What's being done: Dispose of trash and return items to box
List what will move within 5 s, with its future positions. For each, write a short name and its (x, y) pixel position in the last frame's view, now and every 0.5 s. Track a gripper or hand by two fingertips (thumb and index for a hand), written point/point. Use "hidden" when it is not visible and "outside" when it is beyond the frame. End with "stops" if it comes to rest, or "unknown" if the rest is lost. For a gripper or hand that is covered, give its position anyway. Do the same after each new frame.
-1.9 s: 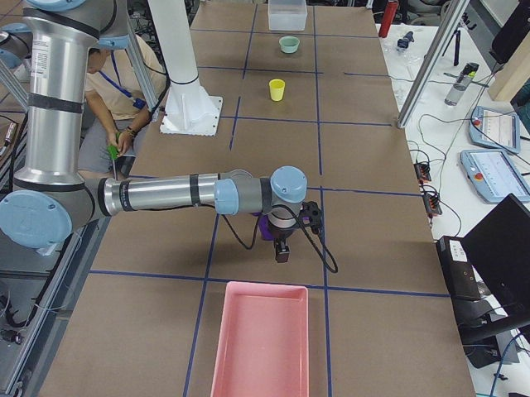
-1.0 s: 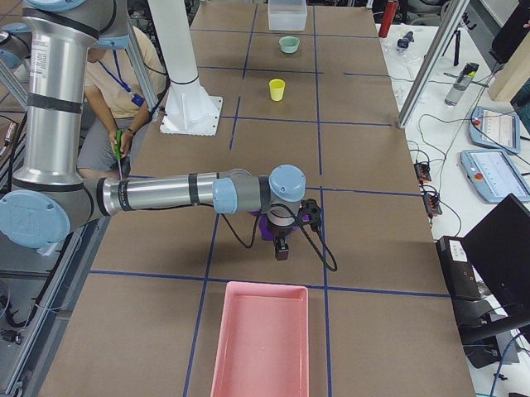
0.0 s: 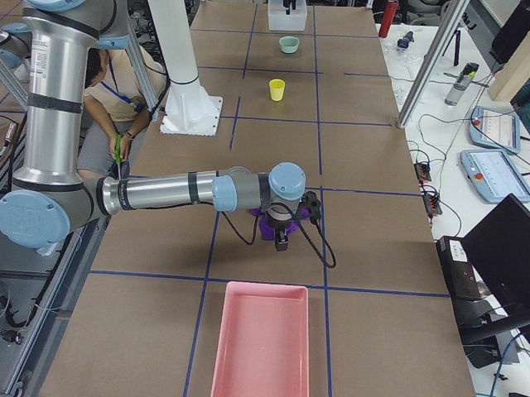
yellow cup: (277, 90) (277, 90) (277, 90) (277, 90) (277, 90) (277, 90) (279, 81) (289, 49) (297, 20) (291, 13) (285, 6)
hand on the right: (121, 151)/(122, 160) (121, 148)/(121, 157) (121, 145)/(121, 154) (120, 144)/(120, 152) stops
robot's left gripper: (292, 14)/(286, 18) (280, 46)/(278, 50) (275, 66)/(275, 72) (275, 72)/(275, 80) (273, 78)/(273, 86) (275, 83)/(275, 91) (274, 89)/(274, 90) (291, 57)/(291, 58) (297, 17)/(297, 18) outside (285, 1)/(285, 1)

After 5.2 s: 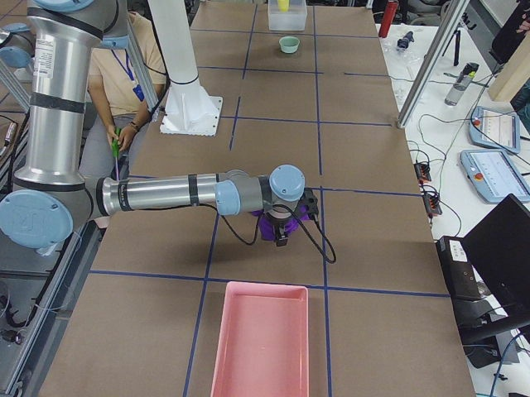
yellow cup: (283, 3) (280, 10) (277, 15) stops
purple cloth: (282, 219) (282, 219) (282, 219) (282, 219) (282, 219) (282, 219) (282, 224) (280, 233) (278, 242) (273, 277) (268, 316)
robot's left gripper: (283, 5)/(283, 5) (279, 12)/(279, 13) (277, 16)/(277, 16) (285, 13)/(281, 15) (294, 5)/(289, 9) (295, 12)/(290, 16) (291, 27)/(286, 31) (290, 34)/(286, 39) stops
robot's right gripper: (271, 214)/(278, 240) (269, 213)/(276, 238) (268, 211)/(275, 236) (270, 207)/(275, 231) (278, 195)/(278, 217) (276, 199)/(276, 219) (273, 211)/(273, 216) (279, 201)/(279, 202) (279, 216)/(279, 217) (268, 271)/(268, 271) (260, 316)/(260, 318)

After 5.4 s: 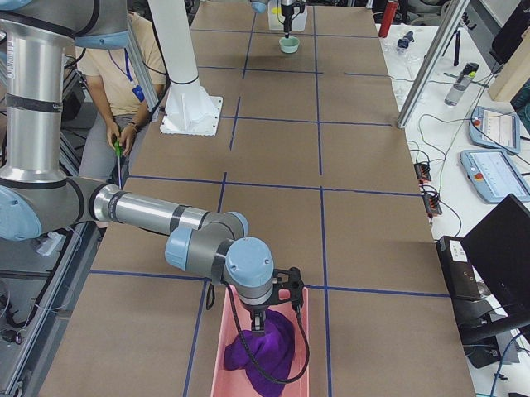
pale green bowl: (289, 45) (289, 45) (289, 44) (287, 35) (285, 27) (284, 18) (282, 9) (280, 2) (280, 6) stops
hand on the left: (118, 136)/(115, 145) (128, 113)/(131, 119) (137, 92)/(144, 96) (132, 92)/(139, 96) (126, 92)/(134, 95) (124, 90)/(132, 94) (124, 88)/(132, 91) (124, 86)/(132, 89) (124, 86)/(131, 89) (117, 93)/(123, 97) (96, 116)/(94, 123)
hand on the right: (121, 143)/(123, 153) (121, 143)/(123, 152) (121, 143)/(124, 150) (123, 140)/(127, 146) (124, 137)/(129, 143) (124, 135)/(129, 140) (123, 133)/(128, 139) (121, 131)/(126, 137) (120, 130)/(125, 137) (114, 122)/(116, 129) (97, 97)/(92, 102)
robot's left gripper: (288, 35)/(286, 41) (287, 40)/(284, 46) (285, 46)/(284, 48) (285, 45)/(285, 45) (284, 33)/(284, 33) (291, 5)/(290, 6) outside outside outside/(281, 0) outside/(279, 1) outside
robot's right gripper: (260, 296)/(261, 325) (285, 234)/(286, 264) (286, 214)/(286, 242) (286, 205)/(286, 233) (285, 200)/(285, 228) (283, 200)/(284, 227) (282, 198)/(283, 225) (281, 198)/(283, 225) (279, 199)/(280, 227) (280, 202)/(280, 229) (281, 201)/(284, 226)

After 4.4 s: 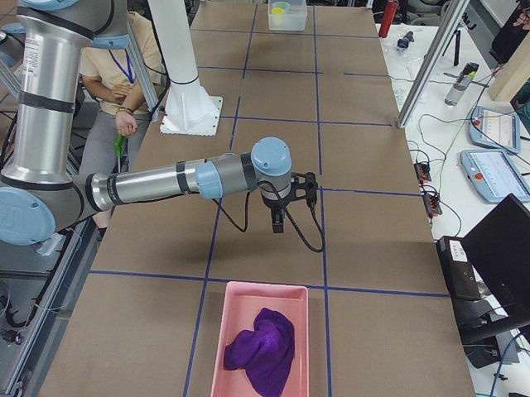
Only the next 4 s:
hand on the left: (123, 86)/(131, 89) (102, 109)/(102, 115) (89, 124)/(84, 131) outside outside outside outside outside outside
hand on the right: (118, 130)/(123, 136) (102, 105)/(99, 110) (95, 88)/(87, 93) (104, 88)/(95, 93) stops
robot's left gripper: outside/(280, 1) outside outside outside/(299, 2) outside/(295, 3) outside/(295, 4) outside/(293, 3) outside/(286, 3) outside/(289, 5)
robot's right gripper: (279, 201)/(280, 228) (281, 201)/(283, 227) (282, 200)/(287, 225) (282, 199)/(287, 224) (284, 201)/(289, 226) (286, 196)/(292, 221) (285, 197)/(291, 221) (284, 197)/(289, 221) (279, 202)/(284, 227)

